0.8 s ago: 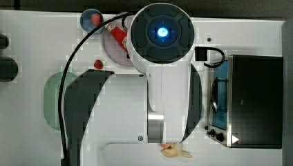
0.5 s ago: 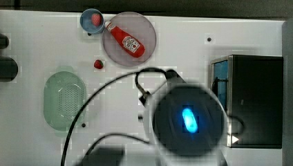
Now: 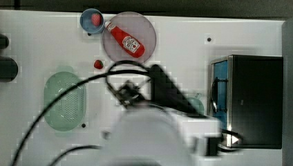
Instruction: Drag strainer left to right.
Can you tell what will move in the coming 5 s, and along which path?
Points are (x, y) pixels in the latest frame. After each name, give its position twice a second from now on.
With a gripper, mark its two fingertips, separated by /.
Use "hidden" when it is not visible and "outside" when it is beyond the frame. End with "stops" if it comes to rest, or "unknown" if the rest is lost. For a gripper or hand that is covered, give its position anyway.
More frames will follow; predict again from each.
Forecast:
green oval strainer: (65, 101) (65, 101) (65, 101) (65, 101) (70, 103) (74, 102) (78, 100) (82, 99) (97, 101) (112, 103) (132, 101)
gripper: (158, 123)/(132, 94) (72, 121)/(56, 99) (47, 126)/(40, 103) (55, 113)/(53, 92) (84, 114)/(85, 96) (76, 110)/(77, 92) (83, 108)/(85, 90) (95, 107)/(98, 89) (111, 111)/(113, 92) (126, 111)/(128, 93) (145, 108)/(146, 90)

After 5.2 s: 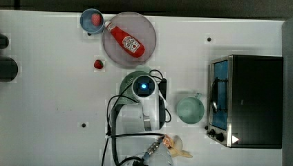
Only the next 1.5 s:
green oval strainer: (139, 100) (147, 102) hidden hidden
gripper: (150, 109)/(151, 91) (156, 111)/(157, 93) (152, 109)/(150, 90) (155, 105)/(144, 79)

